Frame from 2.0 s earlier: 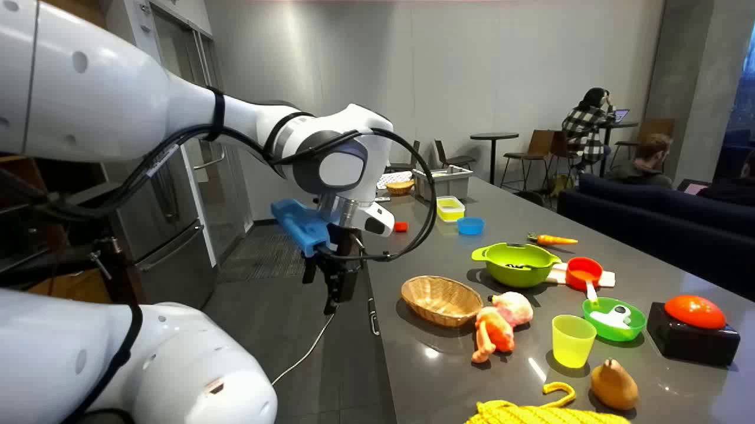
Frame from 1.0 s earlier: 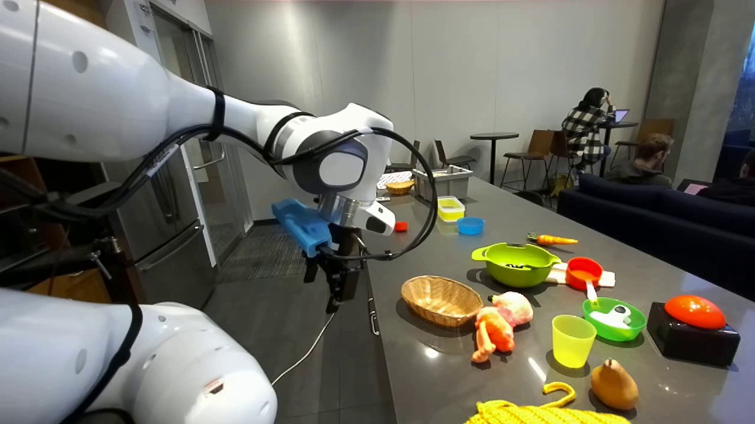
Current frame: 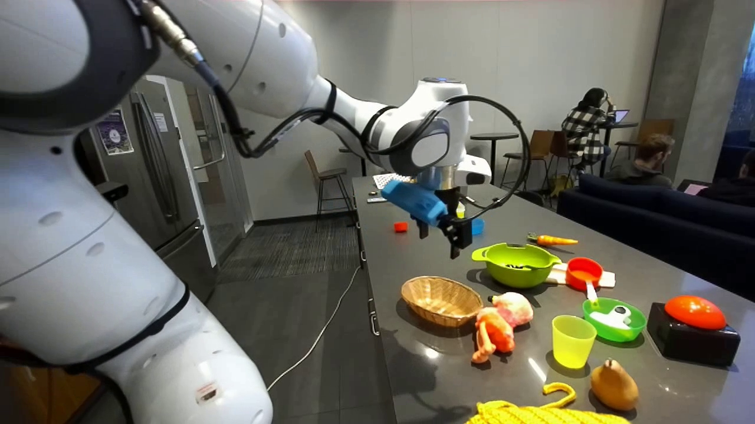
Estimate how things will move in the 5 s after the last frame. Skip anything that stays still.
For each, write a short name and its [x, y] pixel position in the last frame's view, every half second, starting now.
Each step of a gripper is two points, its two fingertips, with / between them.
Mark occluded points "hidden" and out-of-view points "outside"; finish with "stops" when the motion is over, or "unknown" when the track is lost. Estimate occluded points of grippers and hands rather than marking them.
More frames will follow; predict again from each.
gripper: [454, 257]/[425, 239] [481, 244]/[450, 228] [481, 244]/[450, 228] [504, 232]/[468, 223] [522, 231]/[486, 225] [536, 234]/[500, 229] [541, 233]/[505, 229] [544, 243]/[508, 238] [543, 250]/[507, 244] stops

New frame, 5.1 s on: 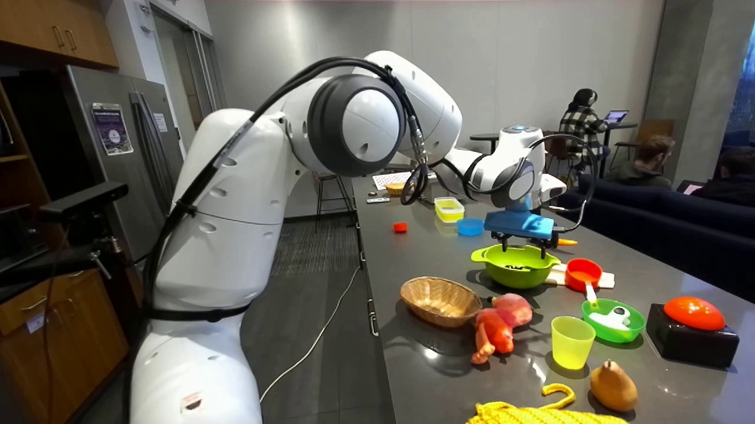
black spoon: [526, 267] [526, 267] [526, 267] [526, 267] [526, 267] [528, 267] [531, 266] [536, 261] [541, 252] stops
gripper: [542, 256]/[506, 250] [552, 257]/[516, 253] [558, 263]/[522, 259] [560, 268]/[524, 263] [557, 269]/[522, 264] [550, 271]/[531, 268] [543, 271]/[541, 271] [541, 266]/[539, 265] [544, 255]/[542, 255] [545, 247]/[544, 248] [544, 247]/[543, 247]

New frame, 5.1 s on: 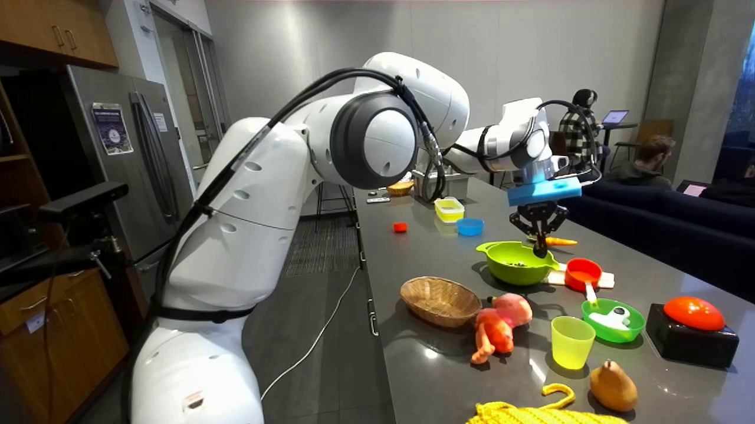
black spoon: [539, 249] [534, 250] [528, 251] [528, 255] [528, 258] [526, 258] [523, 258] [519, 257] [521, 257] [531, 260] [537, 261]
gripper: [544, 246]/[542, 246] [541, 238]/[539, 238] [534, 246]/[532, 246] [533, 253]/[531, 254] [535, 258]/[534, 258] [534, 258]/[533, 259] [526, 256]/[525, 256] [523, 255]/[521, 256] [528, 252]/[527, 253] [538, 259]/[537, 260] [546, 263]/[544, 264]

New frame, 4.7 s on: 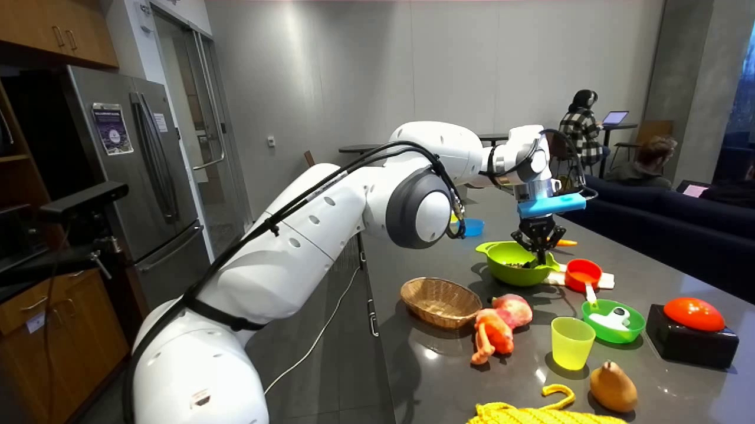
black spoon: [534, 261] [538, 261] [531, 260] [523, 258] [518, 257] [521, 255] [528, 253] [540, 256] [549, 261] [545, 261] [535, 260]
gripper: [542, 262]/[540, 262] [546, 263]/[544, 264] [543, 260]/[541, 260] [530, 257]/[529, 257] [525, 253]/[524, 253] [529, 251]/[527, 251] [537, 249]/[535, 249] [548, 252]/[546, 253] [560, 261]/[559, 261] [557, 261]/[555, 262] [544, 258]/[542, 258]

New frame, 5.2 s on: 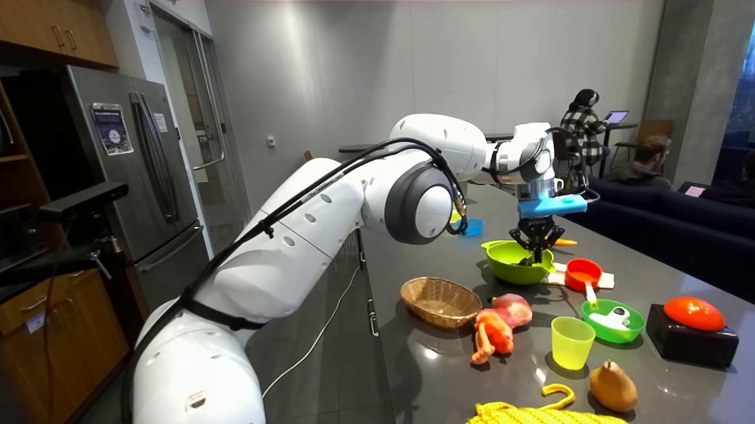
lime green bowl with handles: [519, 261] [519, 261] [520, 261] [520, 261] [519, 261] [524, 260] [525, 261] [529, 265] stops
black spoon: [530, 260] [514, 257] [514, 251] [518, 249] [530, 257] [541, 267] [543, 267] [543, 268] [542, 265] [539, 261] [533, 259]
gripper: [538, 261]/[537, 261] [523, 257]/[521, 257] [515, 248]/[514, 248] [528, 247]/[527, 247] [543, 255]/[541, 255] [551, 278]/[550, 278] [554, 276]/[552, 276] [554, 271]/[552, 271] [553, 263]/[551, 263] [554, 255]/[553, 256] [547, 249]/[545, 250]

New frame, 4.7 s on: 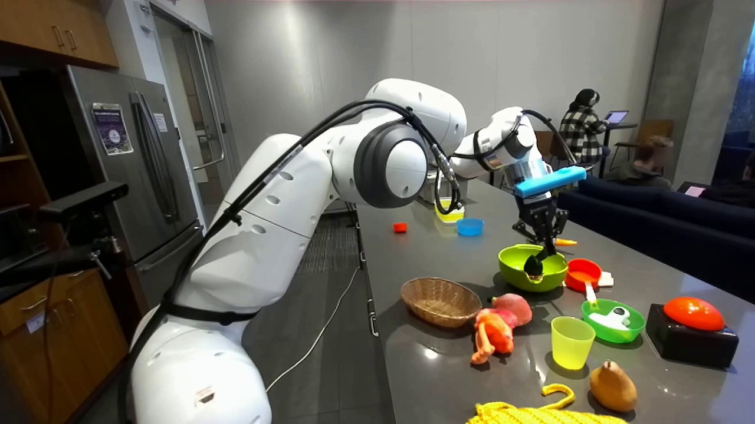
black spoon: [538, 261] [528, 257] [525, 259] [526, 259] [532, 261] [541, 261] [540, 263] [538, 264] [542, 265] [545, 267] [551, 269]
gripper: [553, 253]/[551, 254] [543, 247]/[542, 248] [541, 250]/[539, 251] [540, 252]/[539, 252] [548, 251]/[547, 251] [559, 248]/[558, 249] [560, 253]/[559, 254] [553, 255]/[552, 255] [553, 253]/[552, 254] [560, 258]/[559, 259] [575, 265]/[574, 265]

